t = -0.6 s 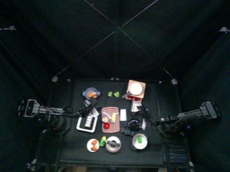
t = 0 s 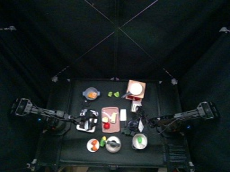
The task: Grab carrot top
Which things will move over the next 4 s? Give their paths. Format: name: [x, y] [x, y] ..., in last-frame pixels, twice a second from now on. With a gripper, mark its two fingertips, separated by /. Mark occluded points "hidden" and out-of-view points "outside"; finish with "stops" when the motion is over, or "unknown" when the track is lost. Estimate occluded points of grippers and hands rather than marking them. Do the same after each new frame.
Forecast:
left gripper: [96, 125]/[96, 124] [92, 134]/[92, 132] [88, 143]/[89, 140] [90, 149]/[92, 146] [92, 151]/[94, 146] stops
right gripper: [127, 128]/[127, 126] [126, 128]/[126, 126] [125, 128]/[125, 126] [124, 129]/[124, 127] [123, 129]/[123, 128] [122, 130]/[122, 128] stops

